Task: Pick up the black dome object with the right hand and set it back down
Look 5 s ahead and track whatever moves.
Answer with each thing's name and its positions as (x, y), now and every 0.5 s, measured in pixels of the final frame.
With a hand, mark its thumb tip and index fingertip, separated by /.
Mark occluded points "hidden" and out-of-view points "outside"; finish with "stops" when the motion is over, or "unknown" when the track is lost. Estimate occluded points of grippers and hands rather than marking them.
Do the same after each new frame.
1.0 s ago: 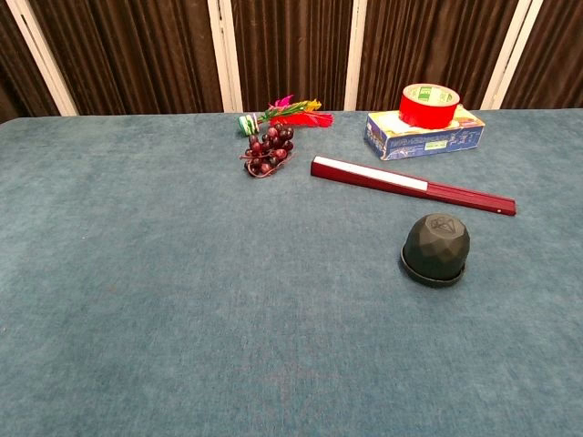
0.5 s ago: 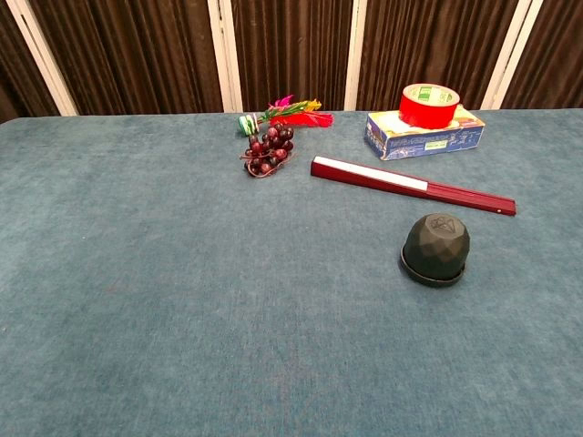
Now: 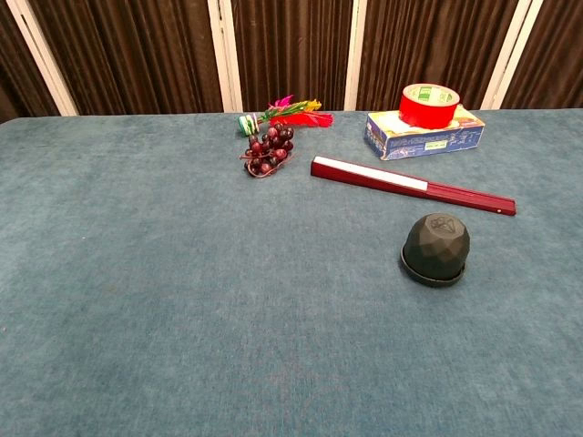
black faceted dome cup: (436, 247) (436, 247) (436, 247) (436, 247) (436, 247) (438, 249) (440, 243) (440, 239) (430, 194) (439, 172) (464, 178)
black round base tray: (433, 262) (433, 262) (433, 262) (433, 262) (433, 262) (433, 264) (431, 258) (428, 253) (411, 208) (420, 187) (450, 191)
right robot hand: outside outside (525, 280)/(493, 175) (474, 292)/(445, 198) (436, 292)/(412, 203) (432, 288)/(409, 199) (428, 278)/(406, 186) (427, 270)/(405, 179) (414, 213)/(400, 141) (422, 194)/(407, 116) (450, 213)/(424, 117)

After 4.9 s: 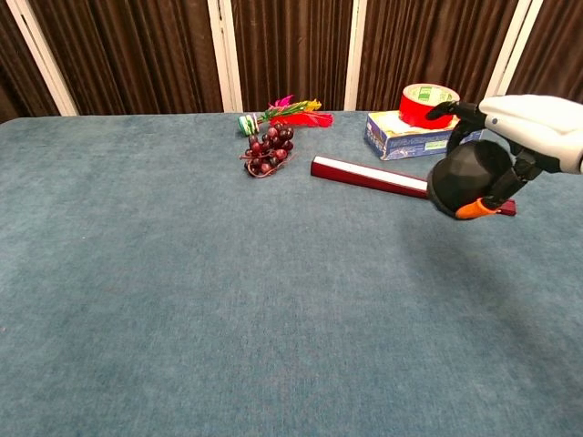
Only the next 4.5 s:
black faceted dome cup: (470, 178) (442, 178) (430, 147) (442, 209) (450, 243) (447, 251) (446, 251) (437, 245) (467, 207) (526, 224)
black round base tray: (456, 190) (424, 194) (399, 156) (425, 224) (439, 257) (441, 266) (441, 267) (437, 267) stops
right robot hand: (456, 215)/(427, 117) (423, 207)/(410, 114) (411, 147)/(400, 104) (427, 238)/(406, 150) (443, 276)/(408, 187) (449, 283)/(409, 197) (451, 278)/(411, 194) (438, 265)/(409, 195) (467, 226)/(443, 160) (526, 241)/(498, 179)

